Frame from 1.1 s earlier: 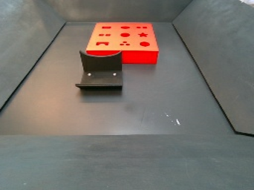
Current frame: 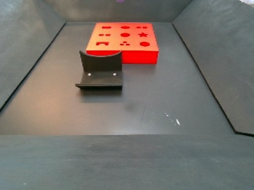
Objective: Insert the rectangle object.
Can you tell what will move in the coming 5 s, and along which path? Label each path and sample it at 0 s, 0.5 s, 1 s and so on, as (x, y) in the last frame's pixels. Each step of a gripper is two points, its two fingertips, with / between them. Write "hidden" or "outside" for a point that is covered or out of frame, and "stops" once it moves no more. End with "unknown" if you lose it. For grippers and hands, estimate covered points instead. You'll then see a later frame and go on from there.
purple rectangular peg: (120, 0) (114, 3) (110, 4) (106, 5) (107, 7) (106, 10) (105, 11) (105, 12) (105, 14) (106, 16) (106, 21)
robot gripper: outside outside outside outside (108, 2)/(108, 0) (106, 5)/(107, 2) (104, 6)/(105, 3) (104, 7)/(105, 5) (104, 10)/(105, 7) (105, 12)/(106, 10) (106, 18)/(107, 15)

